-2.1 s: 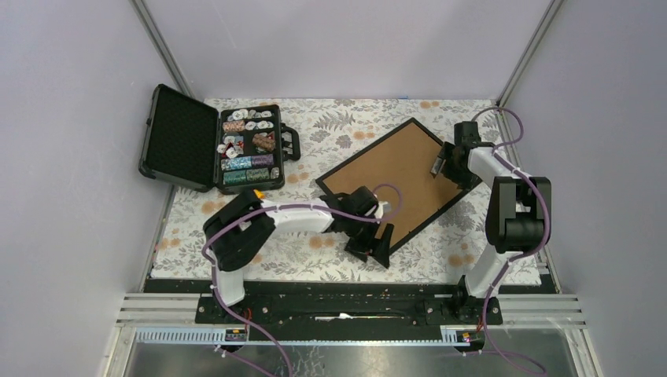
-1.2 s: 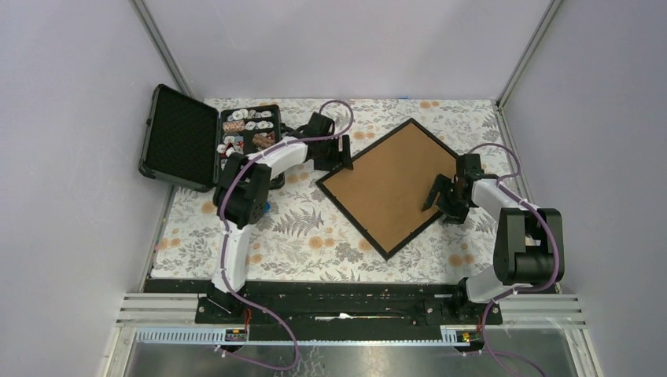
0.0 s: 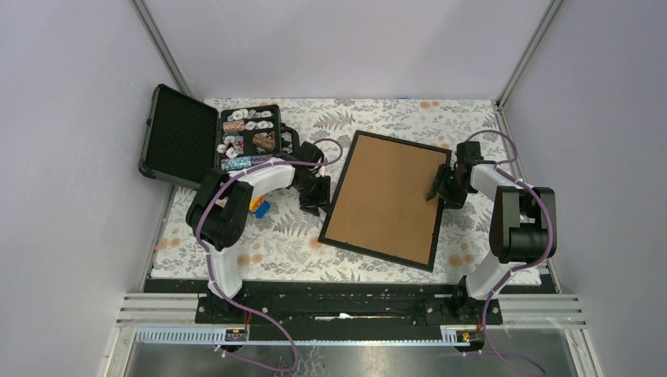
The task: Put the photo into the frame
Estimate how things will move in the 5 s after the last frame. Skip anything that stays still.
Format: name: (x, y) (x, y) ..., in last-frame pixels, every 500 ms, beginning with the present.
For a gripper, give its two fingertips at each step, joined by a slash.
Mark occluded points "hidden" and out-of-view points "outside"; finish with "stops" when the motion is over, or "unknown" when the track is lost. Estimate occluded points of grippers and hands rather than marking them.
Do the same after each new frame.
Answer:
robot's left gripper: (319, 214)/(330, 214) (320, 215)/(331, 214) (322, 216)/(333, 217) (328, 202)/(350, 207) (330, 176)/(339, 175) (334, 177)/(341, 177) (337, 177)/(343, 177) (337, 178)/(344, 179) (340, 180)/(349, 181) (340, 180)/(363, 183) (339, 209)/(361, 208)

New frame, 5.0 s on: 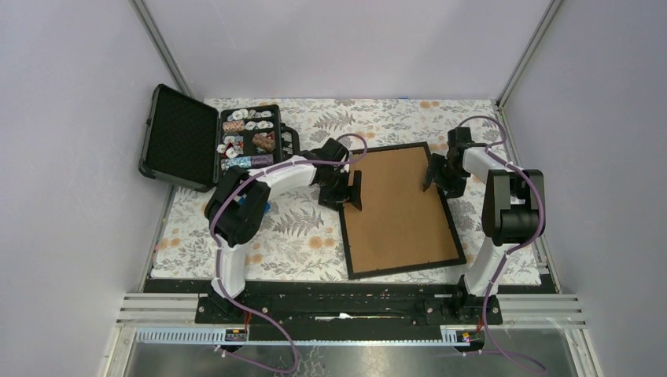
robot's left gripper: (339, 209)/(362, 209) (325, 176)/(338, 172) (320, 175)/(330, 172) (315, 178)/(326, 174) (314, 179)/(328, 174) (310, 180)/(322, 176) stops

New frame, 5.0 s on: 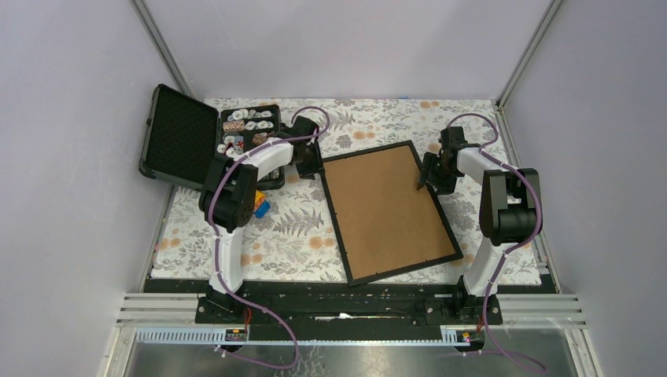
robot's left gripper: (314, 178)/(323, 175) (316, 177)/(325, 174) (318, 171)/(327, 169) (321, 169)/(329, 169) (316, 165)/(332, 167) (316, 160)/(341, 158) (272, 190)/(300, 185) (265, 212)/(291, 203) (254, 211)/(282, 204) (254, 210)/(283, 203) (264, 210)/(287, 196)
robot's right gripper: (418, 188)/(435, 193) (418, 188)/(435, 193) (418, 188)/(435, 193) (417, 189)/(434, 193) (414, 190)/(434, 194) (408, 194)/(433, 197) (352, 226)/(375, 225) (320, 227)/(331, 228) (323, 227)/(330, 228) (327, 229)/(330, 229) (330, 225)/(330, 225)

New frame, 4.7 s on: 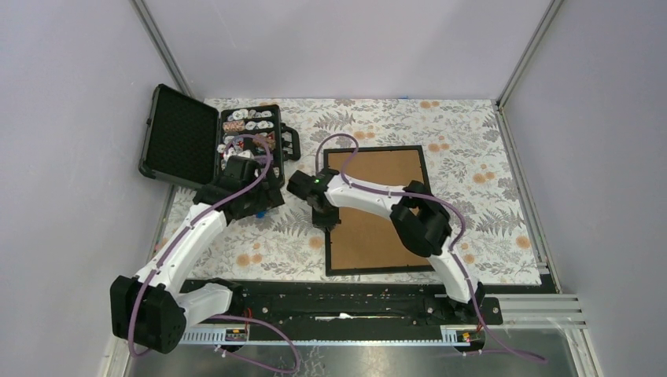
black picture frame: (379, 209) (379, 209) (379, 209) (382, 209) (391, 209) (396, 208) stops
robot's left gripper: (253, 210)/(282, 201) (289, 213)/(305, 198) (299, 219)/(315, 207) (310, 235)/(322, 227) (349, 246)/(358, 239) (290, 213)/(307, 201) (289, 222)/(307, 209) (289, 223)/(307, 211) (289, 225)/(306, 211) (307, 216)/(317, 202) (320, 207)/(326, 195)
robot's right gripper: (329, 229)/(329, 229) (327, 220)/(328, 220) (324, 256)/(348, 243) (339, 235)/(360, 232) (368, 201)/(394, 207) (343, 203)/(358, 204) (336, 205)/(345, 205) (341, 205)/(350, 205) (343, 206)/(345, 205) stops

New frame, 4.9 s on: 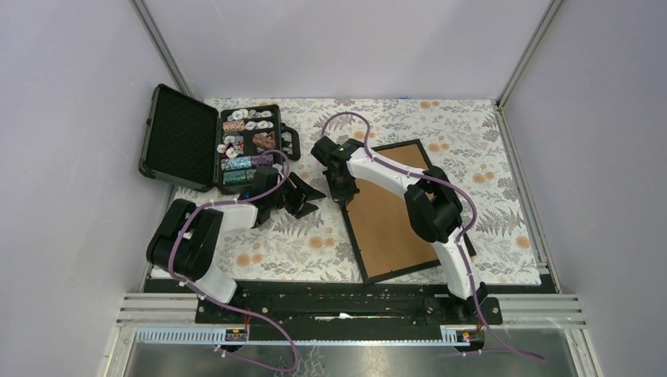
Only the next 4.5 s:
black picture frame: (397, 208) (397, 208) (386, 191) (374, 173) (355, 153) (355, 151) (356, 138) (378, 144) (398, 156) (398, 174)
robot's left gripper: (318, 206)/(325, 195) (333, 203)/(340, 190) (344, 191)/(345, 187) (340, 166)/(341, 164) (309, 138)/(310, 135) (309, 138)/(310, 134) (294, 126)/(309, 105) (263, 104)/(285, 90) (266, 125)/(287, 111) (264, 123)/(285, 110)
robot's right gripper: (344, 205)/(344, 205) (342, 203)/(342, 203) (343, 202)/(343, 202) (358, 217)/(377, 200) (361, 233)/(372, 203) (360, 200)/(364, 193) (366, 181)/(370, 177) (402, 166)/(407, 167) (432, 194)/(436, 197) (443, 192)/(471, 207)

